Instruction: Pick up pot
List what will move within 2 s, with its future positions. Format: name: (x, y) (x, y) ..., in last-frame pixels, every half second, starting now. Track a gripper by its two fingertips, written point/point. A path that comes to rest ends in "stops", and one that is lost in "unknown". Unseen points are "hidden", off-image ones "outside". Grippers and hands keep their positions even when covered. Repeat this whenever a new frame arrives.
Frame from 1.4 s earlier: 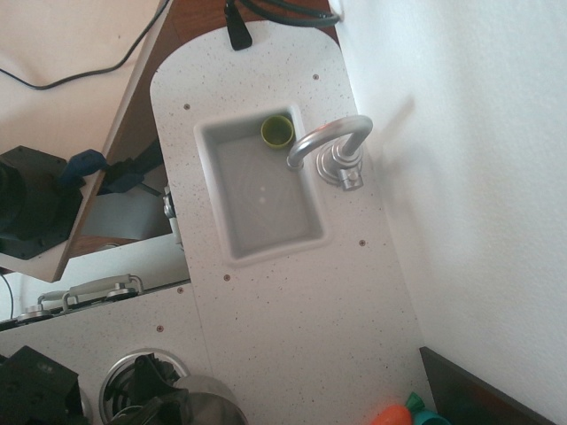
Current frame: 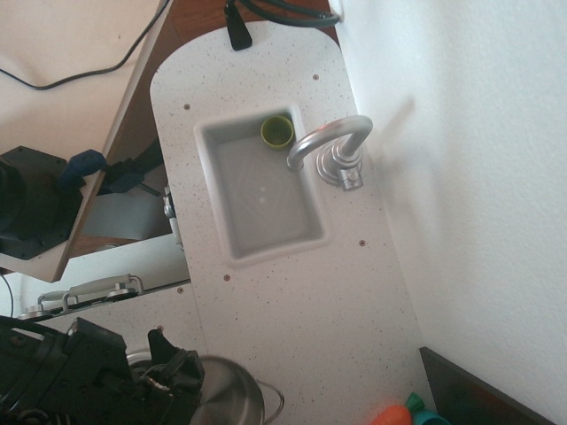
silver metal pot: (220, 400) (208, 406) (198, 412) (188, 415) (184, 408)
black robot gripper: (175, 361)/(190, 390) (172, 366)/(185, 393) (164, 372)/(176, 398) (146, 375)/(161, 406) (133, 368)/(154, 410)

